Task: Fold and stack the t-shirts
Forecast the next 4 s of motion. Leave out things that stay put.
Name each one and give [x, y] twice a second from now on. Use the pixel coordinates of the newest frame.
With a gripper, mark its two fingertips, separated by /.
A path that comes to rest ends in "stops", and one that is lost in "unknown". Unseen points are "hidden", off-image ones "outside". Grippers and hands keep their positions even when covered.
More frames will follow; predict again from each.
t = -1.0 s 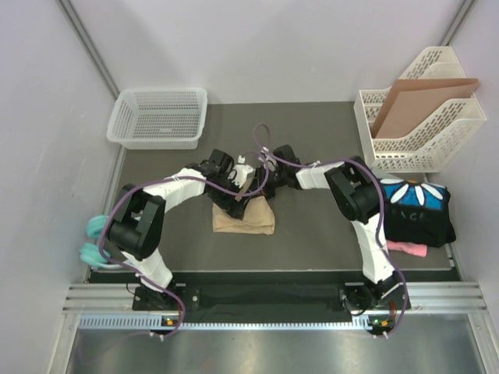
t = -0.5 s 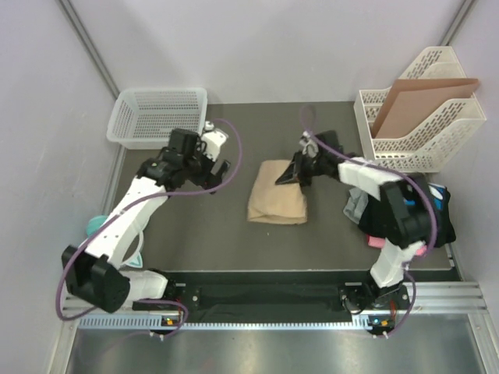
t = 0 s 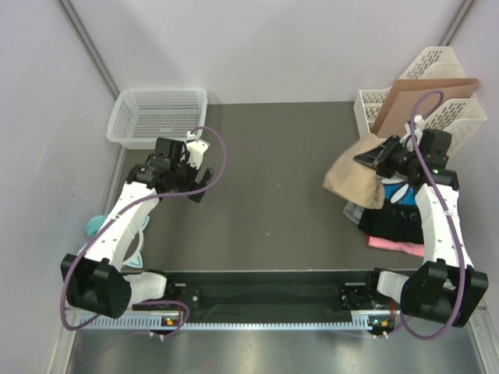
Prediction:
tan folded t-shirt: [358, 173] [385, 198] [392, 204] [399, 210] [401, 211] [400, 217] stops
robot's left gripper: [180, 181]/[203, 194] [178, 182]/[201, 195] [176, 185]/[199, 199] [175, 186]/[197, 200] [174, 186]/[196, 200] [172, 185]/[195, 200] [169, 185]/[193, 200] [164, 189]/[189, 201] [165, 193]/[189, 201]
robot's right gripper: [355, 159]/[357, 160] [396, 181]/[397, 183] [423, 203]/[427, 215] [412, 209]/[423, 232] [399, 208]/[413, 231] [396, 203]/[408, 224] [401, 164]/[416, 186] [314, 148]/[340, 154] [275, 154]/[301, 153]

